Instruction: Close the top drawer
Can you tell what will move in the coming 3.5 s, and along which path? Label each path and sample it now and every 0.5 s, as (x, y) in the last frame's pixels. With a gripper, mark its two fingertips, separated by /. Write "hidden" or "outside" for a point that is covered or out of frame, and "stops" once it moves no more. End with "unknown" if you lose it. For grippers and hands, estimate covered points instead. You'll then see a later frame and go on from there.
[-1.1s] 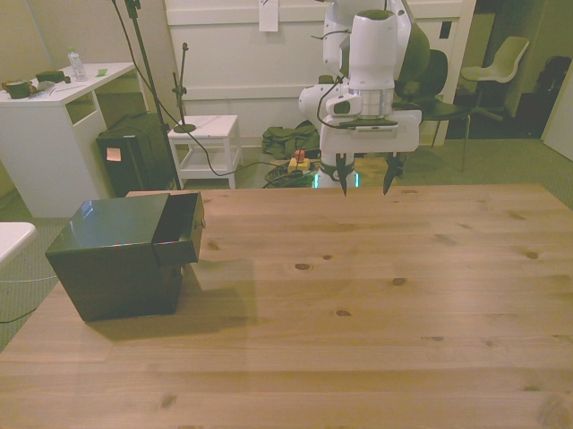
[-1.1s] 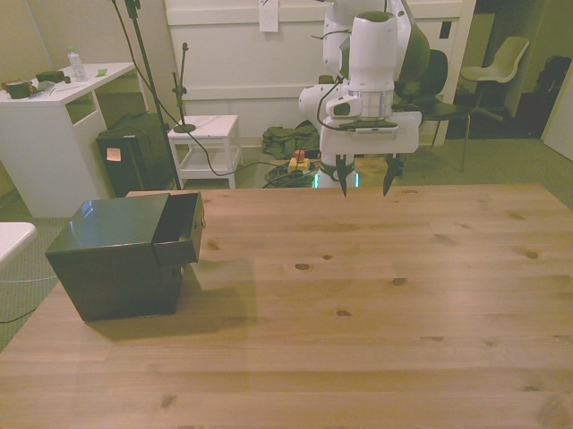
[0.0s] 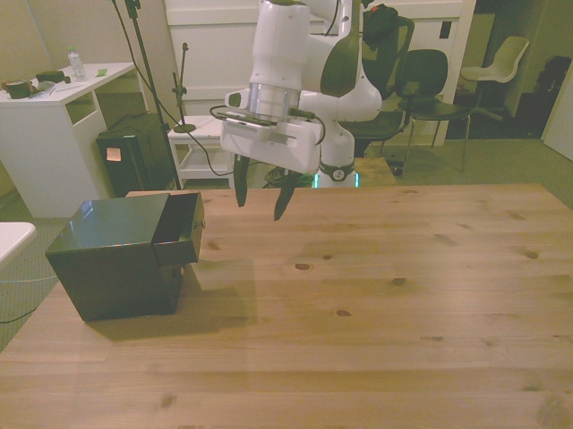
dark green drawer with knob: (151, 229) (151, 229) (151, 229) (148, 229) (142, 230) (128, 230) (122, 231) (121, 231)
gripper: (244, 203)/(276, 216) (226, 210)/(252, 227) (227, 213)/(242, 225) (215, 212)/(218, 216) (201, 207)/(201, 207) (186, 202)/(186, 202) (180, 202)/(180, 202) (192, 209)/(192, 209)

